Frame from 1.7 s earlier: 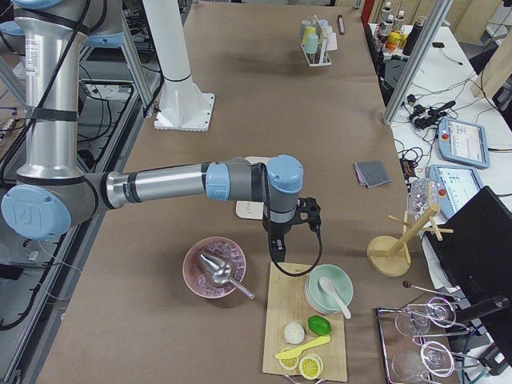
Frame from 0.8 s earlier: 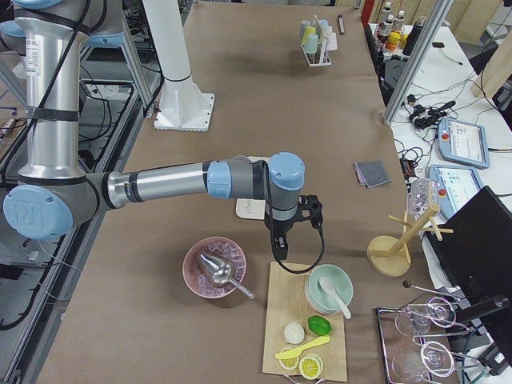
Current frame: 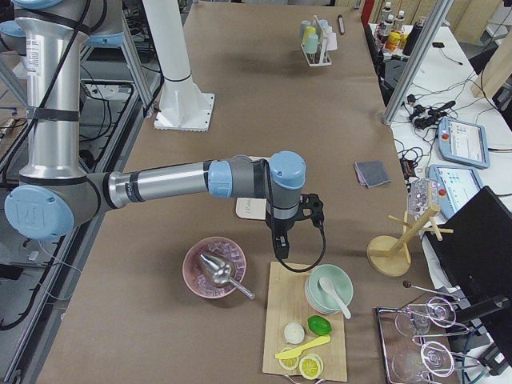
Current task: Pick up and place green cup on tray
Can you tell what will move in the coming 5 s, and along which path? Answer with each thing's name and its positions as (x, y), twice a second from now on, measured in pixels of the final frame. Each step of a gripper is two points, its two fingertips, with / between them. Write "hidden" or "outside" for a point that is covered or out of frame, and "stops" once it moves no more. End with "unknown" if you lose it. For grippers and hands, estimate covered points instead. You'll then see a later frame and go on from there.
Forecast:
robot's left gripper: outside outside outside outside outside outside outside/(303, 0) outside/(304, 6) outside/(305, 11) (322, 10)/(308, 18) (320, 23)/(307, 24)
robot's right gripper: (275, 229)/(280, 256) (277, 227)/(282, 254) (278, 224)/(284, 251) (280, 216)/(284, 242) (280, 215)/(284, 239) (279, 211)/(280, 235) (281, 202)/(281, 223) (287, 205)/(285, 226) (286, 207)/(283, 228) (281, 208)/(277, 228) (277, 208)/(274, 226)

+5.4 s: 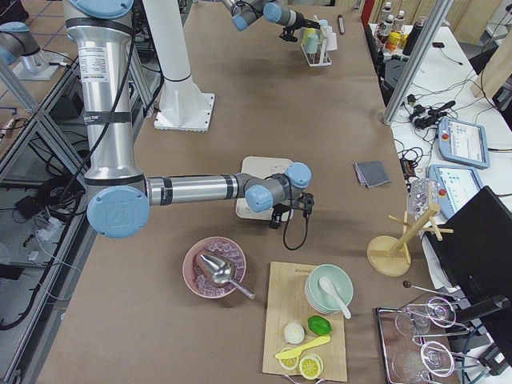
cream rectangular tray: (265, 188) (265, 188) (266, 187) (269, 186) (271, 166) (276, 143) (285, 112) (283, 109) (280, 108) (277, 110) (277, 113)
robot's left gripper: (316, 32)/(305, 29) (312, 41)/(302, 34) (310, 45)/(301, 36) (310, 49)/(303, 40) (313, 49)/(305, 41) (314, 52)/(307, 43) (314, 52)/(308, 44) stops
robot's right gripper: (273, 210)/(271, 226) (268, 216)/(267, 225) (267, 217)/(266, 224) (266, 220)/(266, 221) (268, 206)/(268, 208) (278, 167)/(278, 168) (287, 135)/(287, 135) (288, 127)/(288, 128) (282, 128)/(282, 129) (277, 132)/(277, 133) (277, 134)/(277, 135)

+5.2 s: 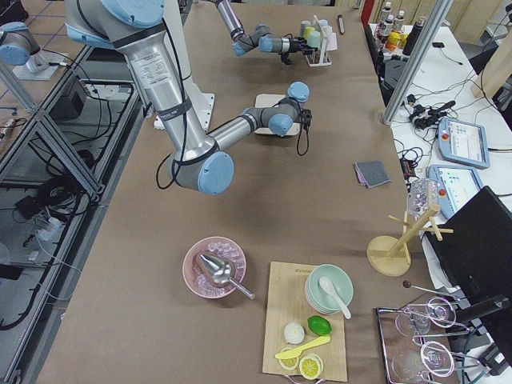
green cup: (314, 40) (314, 37) (314, 34) (316, 30) (317, 26) (318, 22) (319, 18) (317, 21) (313, 30) (309, 40) (304, 57)
robot's left gripper: (316, 50)/(312, 44) (317, 48)/(313, 42) (317, 45)/(313, 39) (318, 42)/(314, 35) (318, 36)/(314, 29) (320, 31)/(316, 24) (322, 29)/(318, 24) (322, 24)/(318, 24) (319, 33)/(315, 37) (315, 42)/(309, 50) (312, 55)/(304, 64)
robot's right gripper: (278, 135)/(278, 136) (278, 136)/(277, 136) (277, 132)/(277, 138) (281, 130)/(280, 142) (299, 142)/(297, 157) (307, 151)/(307, 168) (299, 187)/(299, 209) (285, 216)/(287, 242) (278, 230)/(284, 256) (274, 234)/(279, 260) (273, 237)/(276, 265)

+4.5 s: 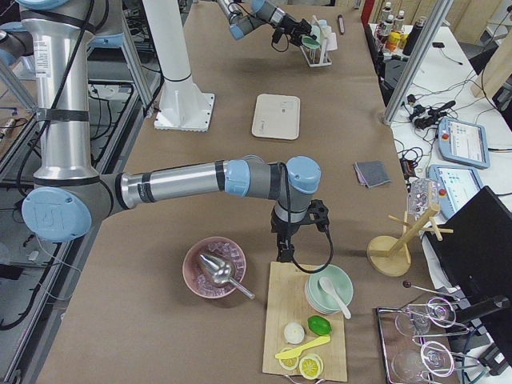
green cup: (309, 40) (304, 57) (299, 73) (296, 86) (295, 92) (294, 97) (293, 100) (291, 101) (289, 102) (287, 102) (285, 103)
robot's left gripper: (315, 42)/(309, 50) (312, 55)/(304, 65) (305, 74)/(296, 83) (302, 88)/(293, 96) (302, 98)/(293, 104) (301, 101)/(292, 107) (299, 103)/(290, 109) (299, 105)/(290, 111) (296, 104)/(286, 108) (291, 106)/(281, 110) (289, 108)/(279, 112)

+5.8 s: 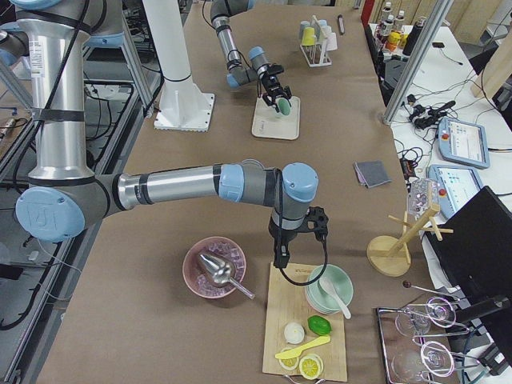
robot's left gripper: (288, 109)/(278, 113) (290, 106)/(275, 111) (289, 103)/(274, 108) (288, 96)/(273, 101) (295, 87)/(280, 94) (308, 74)/(295, 84) (316, 63)/(306, 77) (324, 47)/(314, 61) (329, 31)/(319, 43) (322, 16)/(315, 25) outside/(309, 3)

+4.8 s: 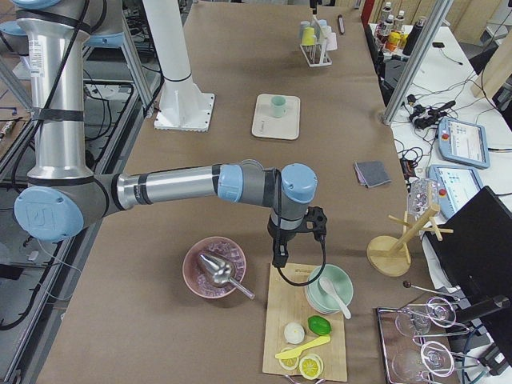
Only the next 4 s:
robot's left gripper: (317, 3)/(313, 12) outside outside/(288, 2) outside outside stops

